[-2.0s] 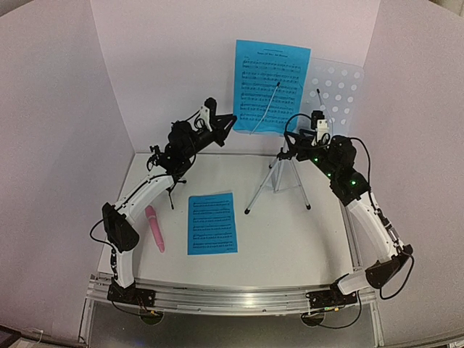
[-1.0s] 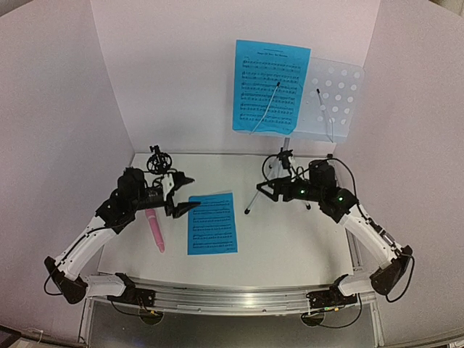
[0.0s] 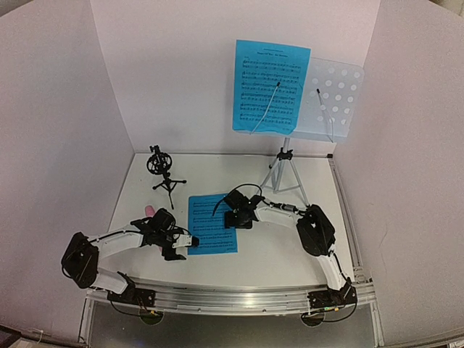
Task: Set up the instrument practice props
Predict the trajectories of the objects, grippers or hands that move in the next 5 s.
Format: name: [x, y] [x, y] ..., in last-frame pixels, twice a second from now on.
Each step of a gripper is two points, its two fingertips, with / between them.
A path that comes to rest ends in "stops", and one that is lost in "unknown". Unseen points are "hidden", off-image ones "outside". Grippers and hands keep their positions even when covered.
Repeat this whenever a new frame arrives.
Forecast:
blue sheet music page: [212, 224] [211, 224] [207, 224] [210, 223] [214, 221] [218, 212] [214, 191] stops
left gripper: [199, 241]/[186, 259] [204, 242]/[191, 254] [207, 242]/[193, 252] [205, 237]/[192, 250] [198, 217]/[190, 237] [186, 215]/[186, 217] [186, 207]/[187, 210] [189, 191]/[191, 199] [190, 192]/[190, 200] stops
right gripper: [225, 220]/[225, 227] [223, 219]/[223, 225] [223, 219]/[223, 224] [226, 218]/[226, 223] [229, 215]/[230, 219] [231, 208]/[232, 210] [231, 191]/[231, 194] [228, 180]/[228, 182] [226, 176]/[226, 178] [227, 172]/[227, 174] [225, 168]/[225, 170]

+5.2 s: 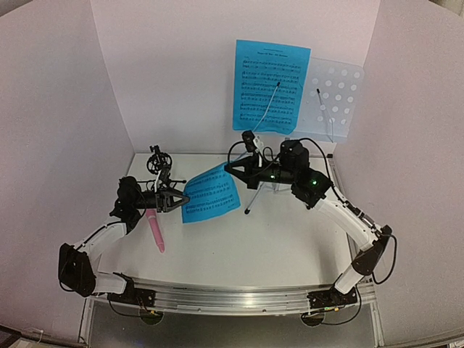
blue sheet music page: [211, 191] [210, 191] [208, 191] [205, 192] [202, 195] [203, 196] [203, 198] [204, 199] [204, 193] [202, 190] [201, 196]
left gripper: [188, 195]/[189, 199] [185, 194]/[186, 196] [185, 194]/[186, 196] [181, 201]/[182, 203] [179, 212]/[179, 214] [179, 215]/[179, 217] [179, 215]/[179, 217] [179, 215]/[179, 217] [181, 202]/[181, 204] [182, 192]/[182, 194] [181, 193]/[181, 195]
right gripper: [224, 167]/[224, 169] [223, 166]/[223, 168] [222, 173]/[222, 175] [221, 186]/[221, 189] [219, 189]/[219, 192] [218, 186]/[219, 189] [219, 186]/[219, 189] [220, 186]/[220, 189] [223, 190]/[223, 192] [227, 196]/[227, 198] [233, 200]/[233, 202]

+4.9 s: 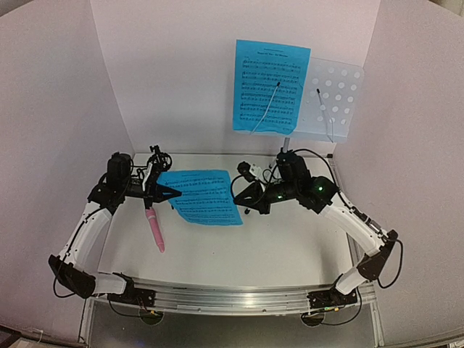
blue sheet music page: [202, 196] [201, 196] [201, 195] [203, 198] [207, 196] [210, 188] [217, 179] [230, 159] [247, 132] [259, 123] [269, 114]
left gripper: [181, 193]/[181, 195] [181, 193]/[181, 195] [181, 192]/[181, 194] [183, 191]/[183, 193] [186, 190]/[186, 192] [188, 186]/[189, 191] [186, 179]/[190, 193] [197, 162]/[202, 177] [214, 139]/[220, 152] [235, 136]/[236, 138] [248, 125]/[249, 127]
right gripper: [233, 200]/[234, 202] [230, 200]/[231, 202] [227, 200]/[228, 202] [229, 200]/[229, 202] [232, 199]/[232, 201] [236, 191]/[236, 193] [243, 175]/[243, 177] [258, 156]/[258, 158] [277, 133]/[277, 136] [287, 123]/[287, 125] [299, 118]/[299, 120]

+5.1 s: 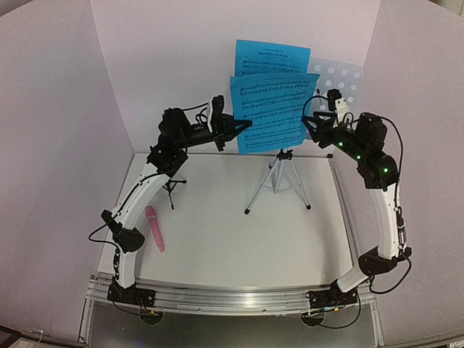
blue sheet music page: [272, 111] [277, 109] [280, 109] [281, 110] [276, 108] [272, 113] [269, 120] [267, 125] stops
left gripper: [252, 122]/[252, 124] [257, 113]/[257, 115] [262, 109]/[263, 111] [262, 103]/[263, 106] [256, 98]/[257, 100] [255, 98]/[256, 100] [256, 100]/[257, 102] [257, 102]/[259, 104] stops
right gripper: [302, 117]/[302, 119] [323, 111]/[321, 113] [323, 110]/[321, 112] [327, 111]/[325, 113] [330, 110]/[328, 111] [331, 109]/[329, 111] [325, 111]/[323, 113] [319, 114]/[317, 116] [319, 126]/[317, 129] [320, 127]/[318, 130] [322, 120]/[320, 123]

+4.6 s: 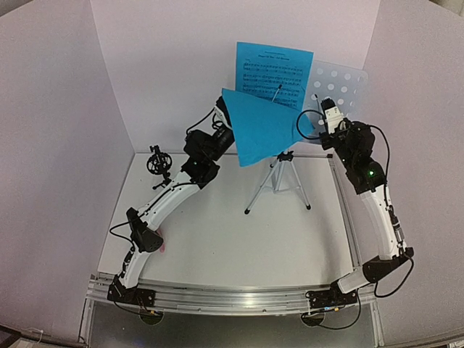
blue sheet music page: [265, 125] [265, 125] [268, 127] [267, 131] [256, 139] [245, 148] [238, 156] [237, 161] [236, 165] [239, 175] [243, 173]
left gripper: [254, 102]/[255, 104] [257, 104]/[258, 107] [260, 106]/[261, 109] [259, 111]/[260, 113] [245, 120]/[246, 122] [231, 130]/[232, 132] [223, 137]/[223, 140] [223, 146]/[223, 148] [223, 160]/[223, 163] [228, 172]/[228, 175] [236, 170]/[236, 173]
right gripper: [322, 128]/[320, 130] [323, 117]/[320, 120] [323, 115]/[320, 118] stops

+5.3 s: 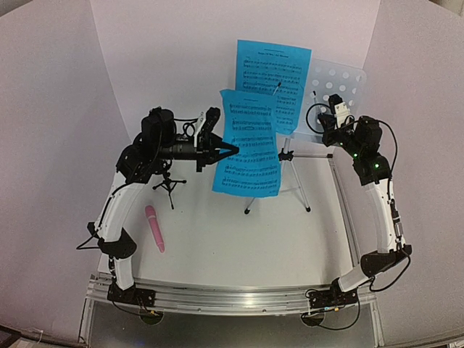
blue sheet music page: [249, 144] [265, 121] [267, 109] [271, 104] [275, 102] [277, 101] [279, 105] [280, 107] stops
left gripper: [239, 149]/[239, 152] [254, 126]/[254, 129] [260, 116]/[260, 119] [263, 117]/[263, 120] [266, 116]/[267, 119] [268, 115]/[269, 117] [270, 117]/[271, 119] stops
right gripper: [320, 114]/[318, 116] [320, 113]/[318, 115] [320, 113]/[317, 115] [318, 114]/[316, 117] [316, 115]/[314, 117] [315, 115]/[313, 118] [313, 117]/[311, 119] [309, 119]/[307, 122] [306, 107]/[304, 110] [305, 90]/[303, 92] [303, 85]/[301, 87]

